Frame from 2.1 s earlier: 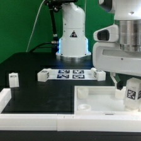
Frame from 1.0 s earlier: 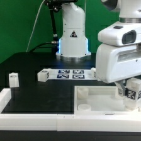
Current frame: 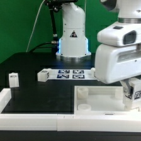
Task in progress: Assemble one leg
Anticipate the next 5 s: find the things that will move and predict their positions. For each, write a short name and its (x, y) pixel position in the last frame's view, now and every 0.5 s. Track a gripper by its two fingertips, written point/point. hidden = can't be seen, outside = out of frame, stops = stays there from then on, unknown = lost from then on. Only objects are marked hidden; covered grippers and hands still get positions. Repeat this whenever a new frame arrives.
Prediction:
gripper: (131, 93)/(140, 90) (124, 93)/(137, 92) (126, 91)/(138, 94) (127, 91)/(135, 95) (120, 89)/outside (122, 91)/outside (121, 94)/outside (126, 94)/outside (127, 93)/(140, 93) (126, 92)/(138, 95) (128, 91)/(136, 96)

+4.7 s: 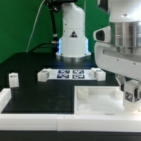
gripper: (127, 92)/(137, 95) (128, 90)/(139, 98) (126, 89)/outside (124, 91)/outside (121, 95)/outside (123, 95)/outside (128, 94)/(140, 92) (126, 93)/(138, 94) (126, 92)/(135, 96) (129, 91)/(134, 97) (127, 89)/outside

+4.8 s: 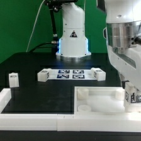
gripper: (127, 89)/(137, 98) (124, 90)/outside (121, 92)/outside (118, 94)/outside (125, 94)/(138, 93) (125, 93)/(139, 93) (126, 92)/(137, 95) (129, 91)/(135, 96) (129, 89)/(137, 99) (125, 89)/outside (120, 93)/outside

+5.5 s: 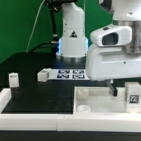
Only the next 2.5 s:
white table leg with markers: (133, 98) (130, 98) (130, 98) (121, 98) (114, 96) (121, 95)
white square tabletop: (107, 103) (105, 102) (105, 102) (99, 99) (94, 97) (98, 100)
gripper: (117, 95)/outside (122, 95)/(140, 93) (125, 94)/(138, 95) (116, 92)/(128, 95) (108, 89)/(121, 96) (104, 88)/(125, 98)

